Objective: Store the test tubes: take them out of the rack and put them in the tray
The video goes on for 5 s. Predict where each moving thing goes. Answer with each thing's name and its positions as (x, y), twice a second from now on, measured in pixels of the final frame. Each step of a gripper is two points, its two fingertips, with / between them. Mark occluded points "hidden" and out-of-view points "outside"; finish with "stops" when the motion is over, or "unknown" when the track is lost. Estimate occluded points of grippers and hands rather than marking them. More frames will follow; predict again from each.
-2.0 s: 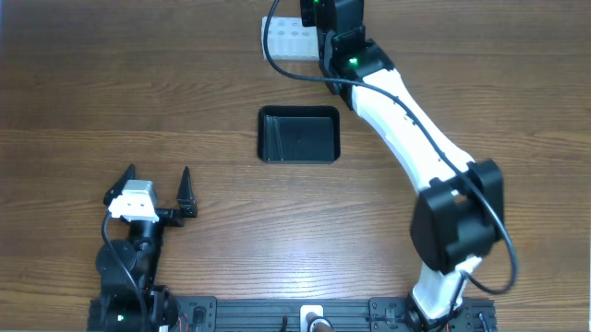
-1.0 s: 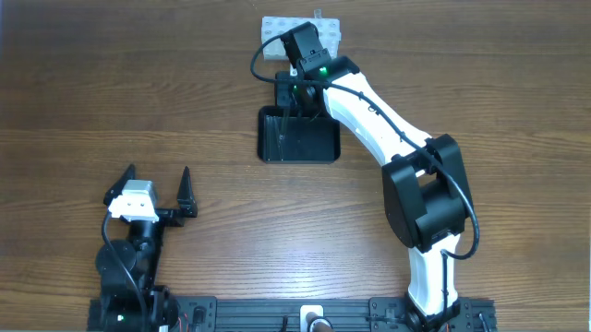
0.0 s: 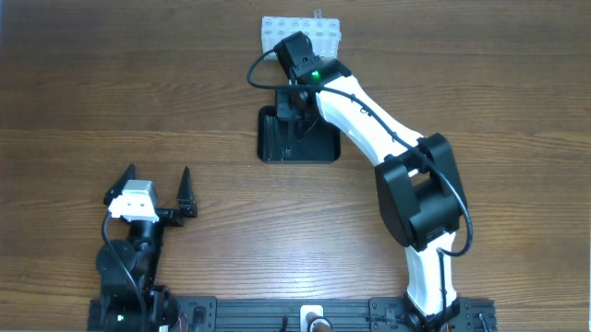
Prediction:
right gripper: (288, 121)/(294, 122) (286, 126)/(298, 133) (289, 112)/(307, 119) (309, 37)/(344, 37) (307, 26)/(355, 22) (297, 24)/(355, 18) (295, 17)/(349, 13) (302, 15)/(337, 13) (314, 16)/(323, 15) stops

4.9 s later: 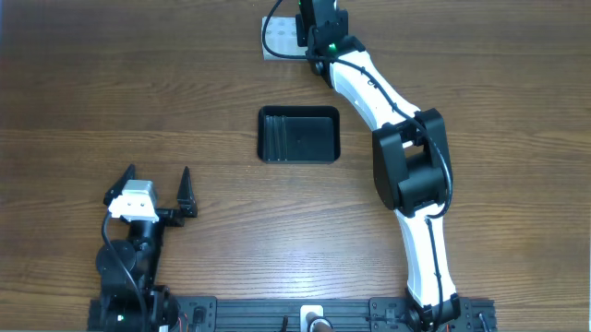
clear test tube: hidden hidden hidden hidden hidden (303, 122) (299, 131) (296, 138) stops
right gripper: (315, 18)/(320, 18) (315, 18)/(320, 18) (315, 18)/(320, 18) outside outside (301, 106)/(307, 107) (296, 116)/(305, 119) (290, 126)/(305, 130) (328, 81)/(379, 78) (383, 117)/(457, 107) (394, 154)/(454, 146)

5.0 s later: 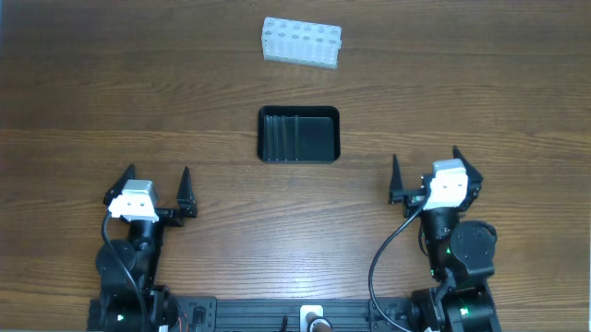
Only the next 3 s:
right gripper: (394, 154)/(454, 146) (413, 160)/(470, 162) (411, 165)/(465, 169) stops

